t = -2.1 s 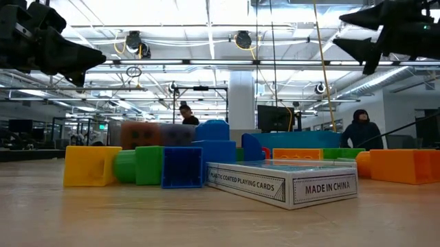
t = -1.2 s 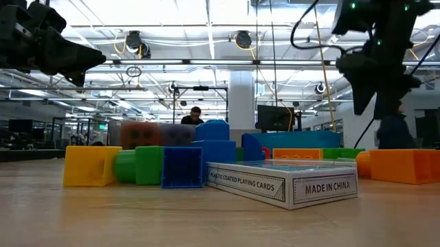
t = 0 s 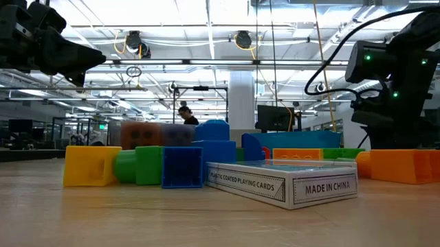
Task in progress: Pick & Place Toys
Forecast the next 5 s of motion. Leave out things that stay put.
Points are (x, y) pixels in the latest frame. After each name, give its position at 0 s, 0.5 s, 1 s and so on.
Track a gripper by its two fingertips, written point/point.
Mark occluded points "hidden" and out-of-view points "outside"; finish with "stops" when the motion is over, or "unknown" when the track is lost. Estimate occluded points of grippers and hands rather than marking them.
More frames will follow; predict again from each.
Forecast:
pale teal flat toy: hidden hidden (376, 140) (343, 117) (318, 117) (295, 124) hidden hidden hidden hidden hidden
robot's right gripper: (380, 159)/(395, 158) (382, 157)/(391, 156) (369, 133)/(378, 134) (343, 112)/(350, 115) (293, 88)/(298, 92) (280, 106)/(285, 109) (280, 135)/(285, 136) (281, 135)/(286, 135) (284, 142)/(289, 142) (282, 150)/(288, 150) (282, 149)/(288, 149)

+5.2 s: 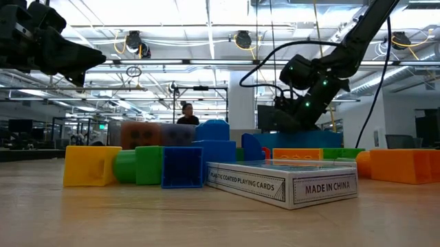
robot's right gripper: (281, 147)/(289, 148) (277, 110)/(285, 114) (312, 94)/(318, 103) (358, 108)/(368, 114) (366, 111)/(377, 117) (373, 119)/(384, 122) (391, 128)/(401, 130) (403, 142)/(415, 143) (403, 152)/(415, 153) (406, 153)/(413, 153) (387, 130)/(394, 134)

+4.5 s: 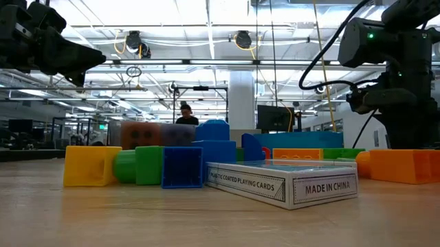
small green building block: hidden (393, 141) (335, 111) (308, 106) (289, 112) (283, 132) (278, 135) hidden hidden hidden hidden
robot's right gripper: (406, 153)/(413, 153) (387, 130)/(394, 134) (330, 101)/(335, 108) (296, 87)/(301, 91) (286, 108)/(290, 112) (285, 130)/(290, 133) (279, 135)/(284, 138) (277, 143)/(281, 145) (276, 143)/(282, 145) (272, 127)/(280, 132) (270, 82)/(273, 90)

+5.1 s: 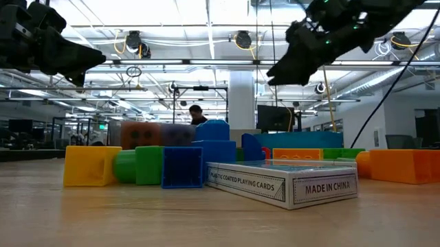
wide green building block: (342, 159) (342, 159) (342, 159) (342, 159) (343, 155) (342, 148) (339, 137) (309, 109) (289, 101) hidden hidden
robot's right gripper: (271, 74)/(272, 82) (279, 50)/(275, 62) (304, 79)/(298, 89) (333, 133)/(324, 133) (340, 154)/(330, 153) (337, 153)/(329, 152) (324, 133)/(318, 134) (295, 96)/(294, 101) (274, 90)/(278, 94) (278, 120)/(283, 122) (278, 135)/(283, 135)

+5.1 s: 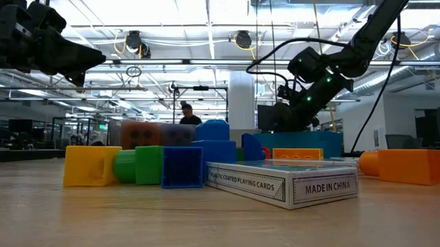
robot's right gripper: (278, 135)/(284, 135) (279, 135)/(284, 135) (277, 141)/(283, 141) (274, 138)/(283, 138) (269, 109)/(277, 111) (317, 85)/(315, 94) (429, 89)/(405, 106) outside outside outside outside

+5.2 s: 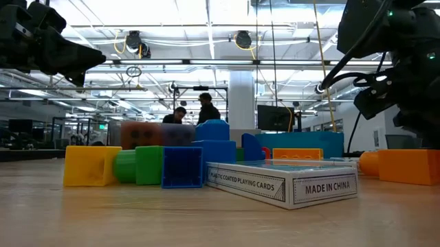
translucent green toy: hidden hidden (419, 131) (329, 112) (287, 97) (279, 113) hidden hidden hidden hidden hidden
robot's right gripper: outside outside (406, 123)/(402, 128) (317, 101)/(317, 104) (282, 86)/(285, 88) (275, 103)/(279, 104) (273, 128)/(276, 128) (274, 136)/(278, 136) (275, 136)/(279, 136) (274, 143)/(278, 142) (266, 125)/(272, 125)

